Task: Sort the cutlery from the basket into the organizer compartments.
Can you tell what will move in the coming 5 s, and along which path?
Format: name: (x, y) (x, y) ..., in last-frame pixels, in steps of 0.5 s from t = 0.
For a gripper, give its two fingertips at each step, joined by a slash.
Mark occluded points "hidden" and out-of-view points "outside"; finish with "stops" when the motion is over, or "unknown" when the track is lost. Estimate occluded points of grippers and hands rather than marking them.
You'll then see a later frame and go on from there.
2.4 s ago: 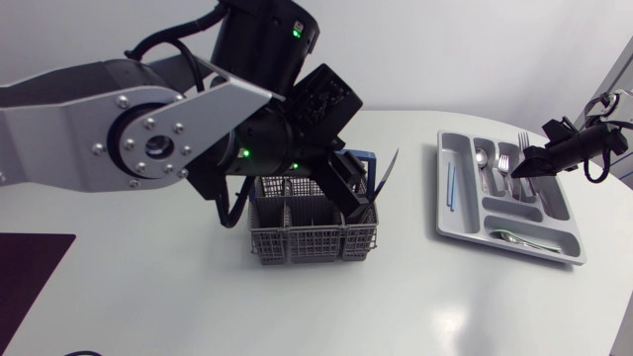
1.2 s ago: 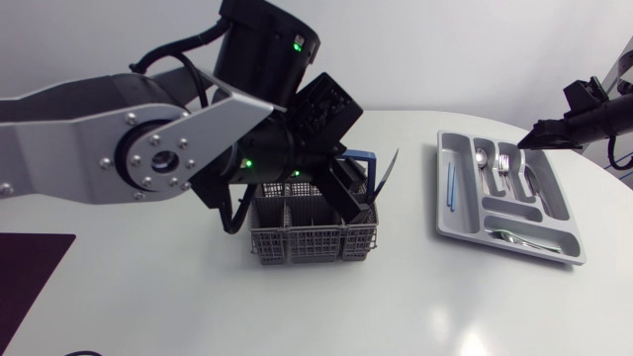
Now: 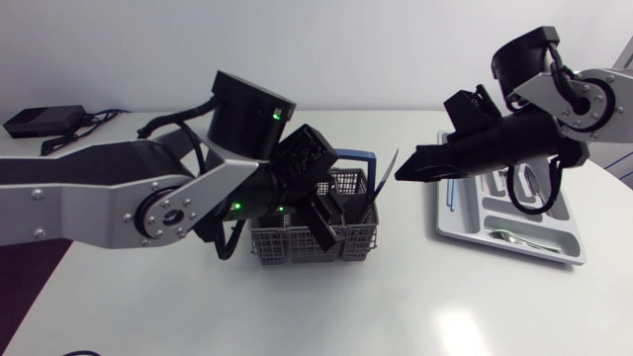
silver table knife: (374, 197) (374, 197) (373, 197) (371, 196) (367, 195) (364, 195) (367, 197) (381, 183) (404, 147) (420, 136) (419, 139)
robot's left gripper: (330, 186)/(347, 209) (329, 185)/(345, 208) (327, 185)/(343, 208) (326, 188)/(342, 210) (326, 189)/(341, 212) (324, 194)/(339, 216) (325, 193)/(340, 216) (325, 193)/(340, 216) (327, 193)/(344, 219) (336, 196)/(351, 230) (350, 209)/(359, 245)
robot's right gripper: (394, 179)/(410, 178) (369, 193)/(386, 191) (367, 193)/(380, 191) (371, 193)/(374, 193) (367, 194)/(368, 193) (356, 195)/(356, 195) (363, 201)/(363, 201) (372, 195)/(372, 195) (393, 147)/(393, 147) (405, 140)/(405, 140) (401, 144)/(401, 144)

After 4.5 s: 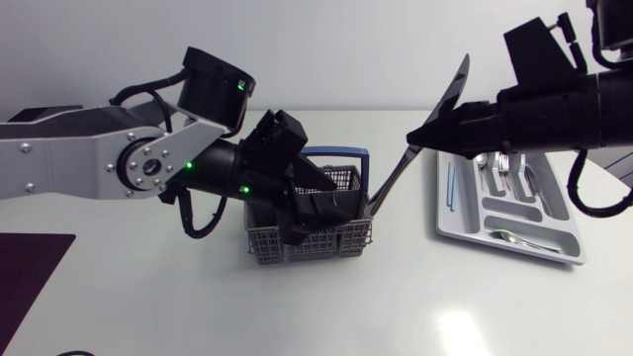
silver table knife: (420, 136) (419, 139) (415, 125) (416, 126) (415, 122) (415, 107) (415, 107) (406, 110) (432, 115) (490, 119) (548, 120)
robot's left gripper: (336, 196)/(351, 230) (350, 209)/(359, 245) (369, 228)/(373, 258) (373, 237)/(374, 245) (371, 237)/(371, 239) (374, 220)/(374, 222) (374, 220)/(374, 222) (373, 218)/(374, 222) (336, 160)/(345, 182) (312, 144)/(331, 173) (309, 145)/(330, 177)
robot's right gripper: (405, 140)/(405, 140) (401, 144)/(401, 144) (396, 125)/(396, 125) (395, 130)/(395, 130) (394, 137)/(397, 136) (376, 165)/(384, 158) (364, 161)/(369, 157) (363, 157)/(364, 157) (376, 173)/(376, 172) (455, 157)/(456, 157) (518, 150)/(519, 150)

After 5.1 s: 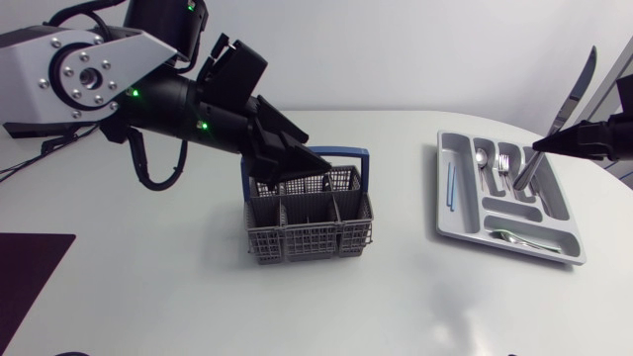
silver table knife: (559, 121) (575, 139) (579, 154) (575, 163) (561, 169) (551, 179) (544, 182) (537, 186) stops
robot's left gripper: (308, 147)/(331, 180) (315, 155)/(339, 194) (316, 157)/(341, 199) (319, 157)/(344, 202) (314, 154)/(340, 202) (312, 152)/(338, 201) (294, 143)/(320, 192) (235, 166)/(257, 202) (225, 201)/(230, 209) (247, 233)/(247, 233) (253, 223)/(253, 223)
robot's right gripper: (531, 148)/(532, 148) (559, 161)/(560, 161) (567, 172)/(568, 172) (564, 179)/(565, 179) (552, 184)/(553, 184) (543, 194)/(545, 195) (540, 182)/(556, 187) (474, 170)/(491, 171) (412, 195)/(414, 194) (373, 211)/(373, 211) (368, 219)/(368, 219)

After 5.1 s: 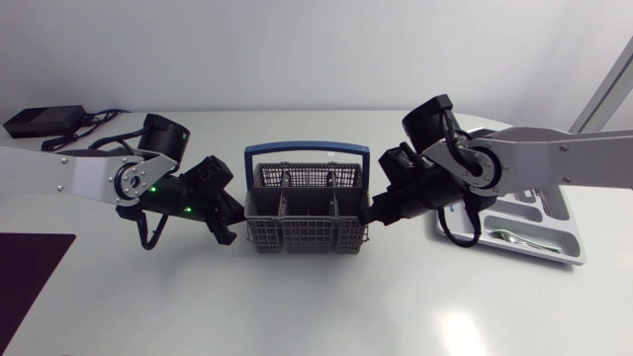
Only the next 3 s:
robot's left gripper: (253, 223)/(253, 223) (252, 222)/(252, 222) (251, 220)/(251, 220) (240, 215)/(240, 215) (192, 181)/(197, 186) (160, 168)/(187, 191) (107, 159)/(154, 180)
robot's right gripper: (368, 217)/(368, 217) (368, 211)/(368, 211) (366, 215)/(366, 215) (388, 218)/(388, 218) (434, 190)/(434, 190) (459, 192)/(485, 184) (477, 201)/(530, 186)

